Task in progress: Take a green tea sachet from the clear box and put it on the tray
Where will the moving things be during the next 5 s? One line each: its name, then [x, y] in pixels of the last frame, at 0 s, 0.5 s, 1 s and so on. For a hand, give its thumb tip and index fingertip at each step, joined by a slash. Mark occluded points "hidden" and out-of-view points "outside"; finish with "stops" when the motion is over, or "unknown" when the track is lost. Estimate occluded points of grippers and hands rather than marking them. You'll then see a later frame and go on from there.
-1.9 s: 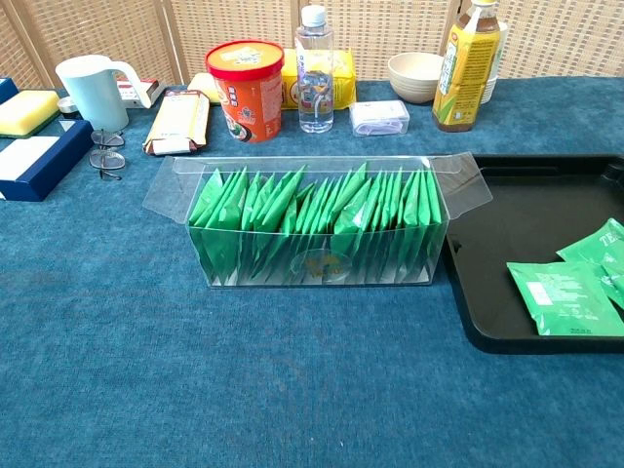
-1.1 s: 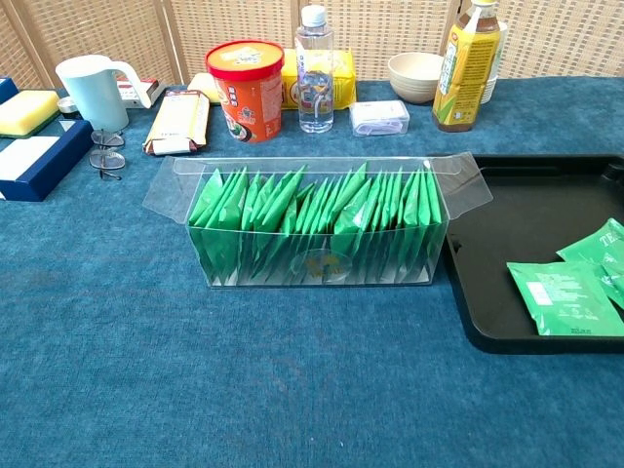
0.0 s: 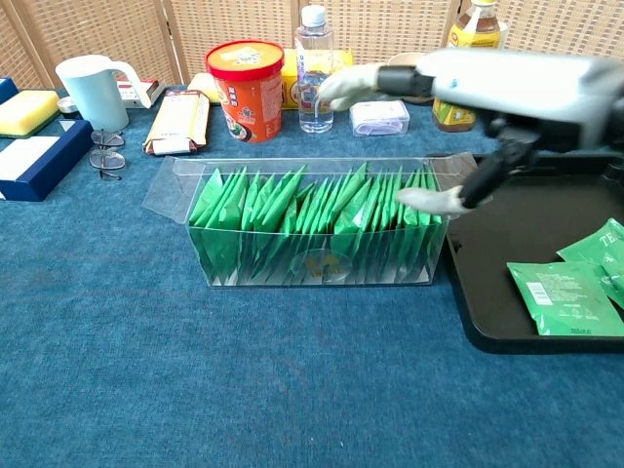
green tea sachet: [279, 216] [279, 216] [278, 215] [282, 225] [284, 232] stops
five-fingered robot hand: [397, 196]/[330, 106] [366, 188]/[312, 110] [366, 147]/[325, 120] [369, 107]/[352, 126] [366, 104]/[359, 132] [366, 103]/[340, 113] [367, 69]/[337, 53] [368, 43]/[318, 20] [349, 175]/[289, 132] [324, 204]/[279, 171] [322, 214]/[280, 182]

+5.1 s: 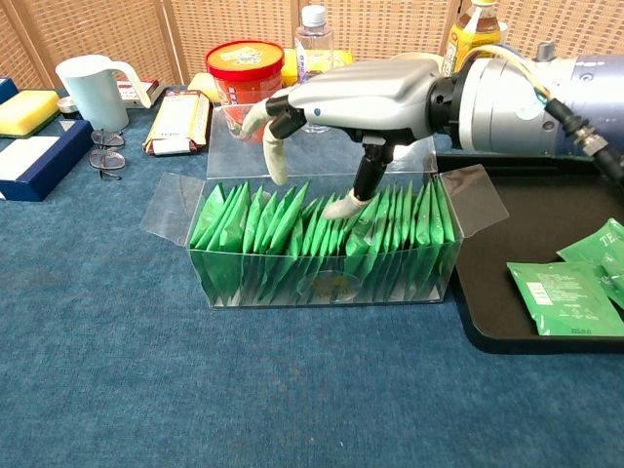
green tea sachet: [284, 236] [284, 236] [282, 237] [281, 241] [277, 240] [278, 204] [295, 145] [362, 102] [476, 109] [549, 164] [562, 161]
five-fingered robot hand: [323, 214]/[281, 183] [316, 222]/[274, 192] [312, 231]/[284, 207] [306, 239]/[293, 215] [297, 236]/[292, 211] [296, 201]/[298, 184] [324, 147]/[332, 128] [393, 104]/[402, 87] [503, 113]/[511, 94] [579, 167]/[588, 151] [595, 163]/[605, 148]

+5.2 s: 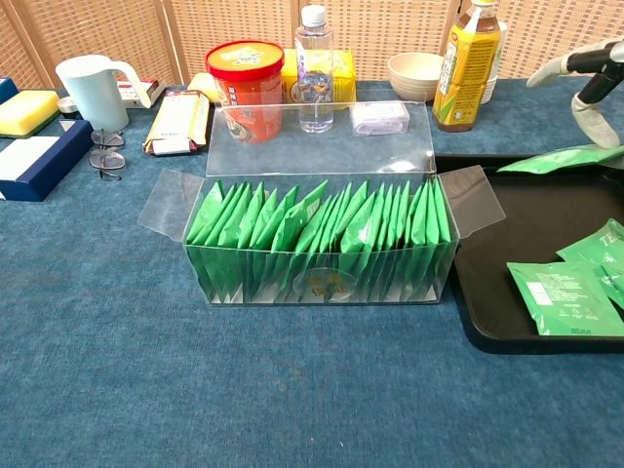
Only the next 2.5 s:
green tea sachet: [567, 160] [546, 192] [509, 230] stops
five-fingered robot hand: [602, 162]/[612, 147] [608, 163]/[578, 111] [617, 146]/[554, 43] [622, 117]/[587, 17] outside outside

